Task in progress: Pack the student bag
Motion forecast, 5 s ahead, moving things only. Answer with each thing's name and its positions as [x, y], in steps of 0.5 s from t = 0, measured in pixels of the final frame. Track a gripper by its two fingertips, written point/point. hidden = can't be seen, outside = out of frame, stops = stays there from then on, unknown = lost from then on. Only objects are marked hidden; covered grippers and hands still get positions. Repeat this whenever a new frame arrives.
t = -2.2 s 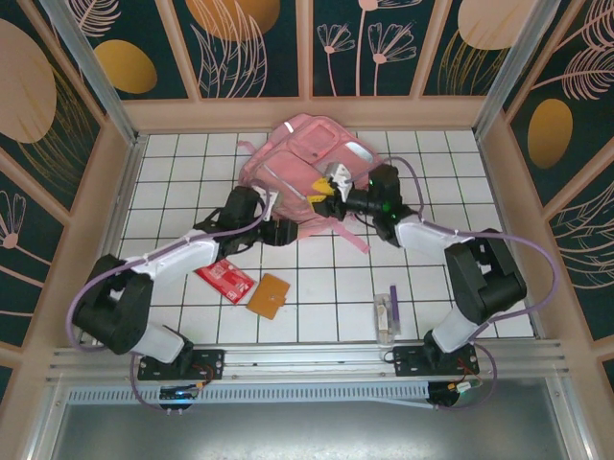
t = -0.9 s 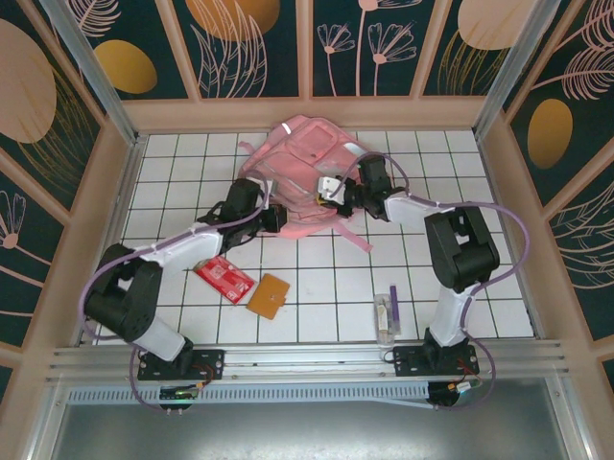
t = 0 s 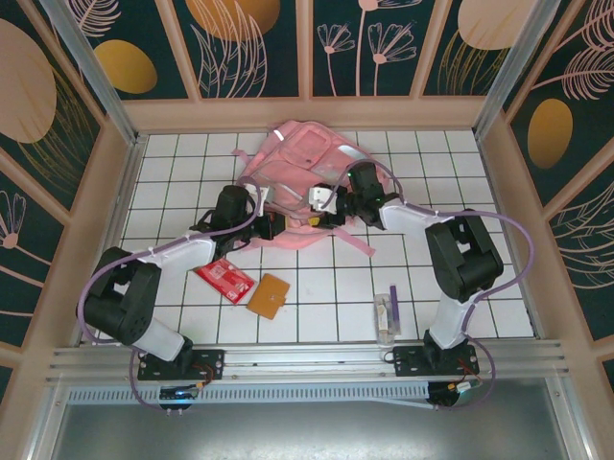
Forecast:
robot's left gripper: [286, 221]/[287, 221] [292, 221]/[292, 221] [283, 224]/[283, 224] [234, 206]/[234, 206] [257, 217]/[257, 217] [260, 214]/[264, 214] [277, 227]/[287, 229] [274, 219]/[285, 222] [288, 213]/[300, 218] [305, 215]/[315, 219] [312, 218]/[312, 218]
robot's right gripper: [309, 219]/[310, 198] [304, 219]/[304, 195] [290, 218]/[290, 218] [312, 221]/[312, 220] [280, 224]/[284, 203] [285, 235]/[287, 216] [312, 224]/[312, 201] [312, 201]/[312, 201] [313, 188]/[313, 188] stops

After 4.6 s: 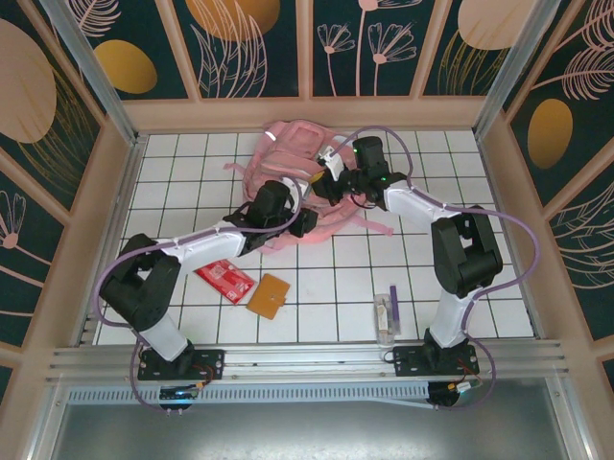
pink backpack: [308, 184] [309, 184] [313, 186] [307, 180] [309, 182] [313, 185] [311, 185] [310, 184] [312, 185] [315, 188] [318, 192]
robot's left gripper: [305, 211]/[315, 215] [311, 219]/[311, 219] [302, 215]/[310, 223] [310, 204]/[320, 207] [312, 207]/[312, 207] [288, 201]/[290, 201] [317, 217]/[326, 222] [319, 209]/[319, 209] [294, 210]/[295, 210] [280, 211]/[280, 211] [274, 211]/[274, 211]
robot's right gripper: [308, 185]/[308, 185] [308, 187]/[308, 187] [312, 186]/[312, 186] [309, 175]/[309, 175] [309, 178]/[309, 177] [315, 188]/[315, 188] [312, 183]/[312, 183] [311, 184]/[311, 183] [314, 189]/[314, 189] [313, 215]/[317, 194] [294, 212]/[294, 211]

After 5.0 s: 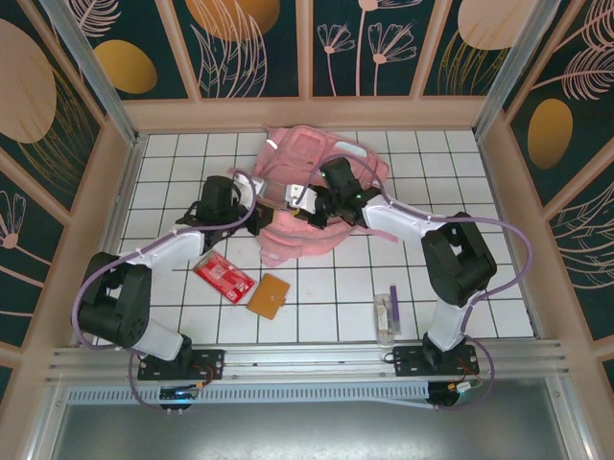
pink backpack: [318, 192] [321, 199] [324, 206] [324, 206] [323, 206] [321, 210] [319, 213] [316, 217] [314, 221] [314, 222] [319, 223]
robot's left gripper: [273, 211]/[273, 211] [255, 205]/[255, 205] [273, 210]/[273, 210] [268, 223]/[277, 231] [269, 229]/[276, 241] [273, 231]/[277, 239] [273, 239]/[273, 239] [256, 215]/[256, 215] [246, 198]/[255, 207] [269, 200]/[279, 228] [290, 201]/[290, 201]
robot's right gripper: [294, 212]/[294, 211] [305, 225]/[306, 206] [290, 227]/[291, 212] [305, 235]/[306, 217] [304, 222]/[304, 221] [303, 220]/[303, 219] [304, 222]/[303, 221] [307, 228]/[307, 227] [302, 221]/[302, 220] [303, 210]/[303, 208] [307, 208]/[317, 184]

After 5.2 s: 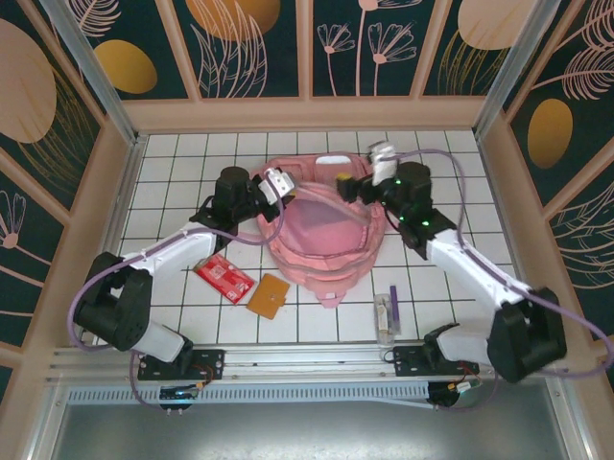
pink backpack: [321, 223] [323, 220] [325, 216] [319, 220] [322, 209] [337, 182] stops
orange wallet: [269, 296] [269, 296] [269, 296] [261, 300] [254, 305] [254, 305] [254, 305] [255, 308] [261, 309] [268, 307] [293, 258]
robot's left gripper: [292, 186]/[293, 187] [277, 159]/[278, 159] [283, 167]/[284, 167] [275, 194]/[288, 199] [259, 258]/[273, 260] [254, 268]/[269, 265] [246, 291]/[263, 285] [246, 292]/[261, 286] [240, 312]/[253, 305] [258, 312]/[259, 311] [279, 257]/[279, 257]
robot's right gripper: [339, 175]/[371, 161] [362, 201]/[385, 208] [309, 263]/[330, 257] [272, 297]/[293, 293] [287, 279]/[299, 278] [312, 244]/[331, 245] [273, 297]/[294, 300] [275, 307]/[280, 309] [278, 291]/[280, 292] [271, 292]/[275, 293] [303, 253]/[319, 255]

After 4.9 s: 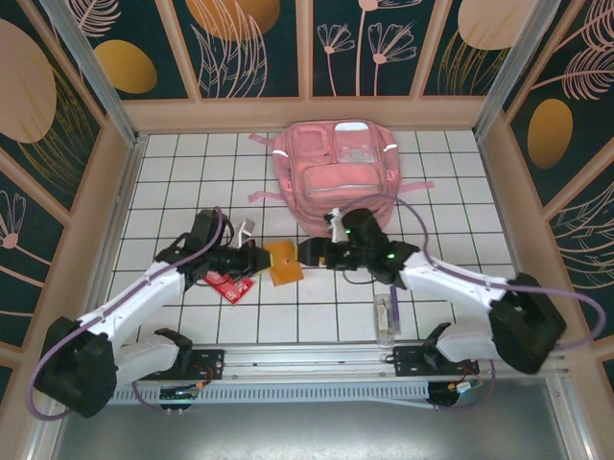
pink backpack: [337, 182] [338, 182] [339, 183] [340, 182] [342, 179] [344, 195] [348, 219] [351, 217] [343, 214] [335, 210] [335, 211]
orange wallet: [282, 263] [336, 238] [389, 214] [428, 197] [411, 207] [383, 207] [357, 198] hidden hidden [336, 208] hidden
robot's left gripper: [274, 265]/[274, 265] [294, 259]/[294, 259] [297, 226]/[308, 227] [324, 178]/[336, 198] [334, 184]/[334, 185] [339, 153]/[339, 154] [343, 170]/[343, 170] [347, 163]/[347, 163] [329, 152]/[329, 152] [322, 158]/[328, 161] [231, 183]/[261, 180]
robot's right gripper: [295, 256]/[311, 258] [311, 258]/[322, 258] [335, 233]/[335, 234] [433, 201]/[434, 202] [423, 220]/[424, 222] [373, 212]/[374, 213] [348, 193]/[349, 194] [325, 171]/[325, 181] [334, 177]/[334, 200] [370, 193]/[377, 220] [368, 183]/[392, 200]

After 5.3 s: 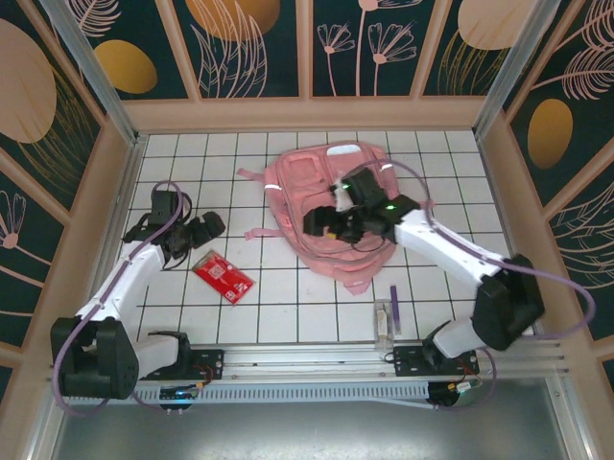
pink backpack: [335, 211] [335, 211] [335, 211] [335, 211] [335, 211] [335, 211] [335, 211] [338, 202] [349, 208] [357, 214] [358, 216]
red packet: [224, 277] [224, 277] [225, 276] [277, 240] [328, 203] [379, 167] [436, 187] [424, 200] [406, 211] [384, 222] [377, 218]
robot's left gripper: [190, 242]/[217, 226] [195, 266]/[206, 254] [200, 268]/[208, 259] [203, 267]/[210, 259] [190, 226]/[203, 214] [286, 204]/[306, 216] [327, 217]/[338, 246] [340, 214]/[341, 214] [345, 153]/[345, 153] [359, 158]/[359, 158] [368, 174]/[369, 174]
robot's right gripper: [305, 230]/[328, 234] [248, 240]/[263, 241] [236, 274]/[248, 273] [231, 284]/[235, 285] [249, 261]/[249, 261] [382, 177]/[382, 177] [436, 197]/[436, 197] [429, 209]/[429, 209] [398, 224]/[398, 224] [391, 233]/[392, 233] [373, 225]/[373, 225]

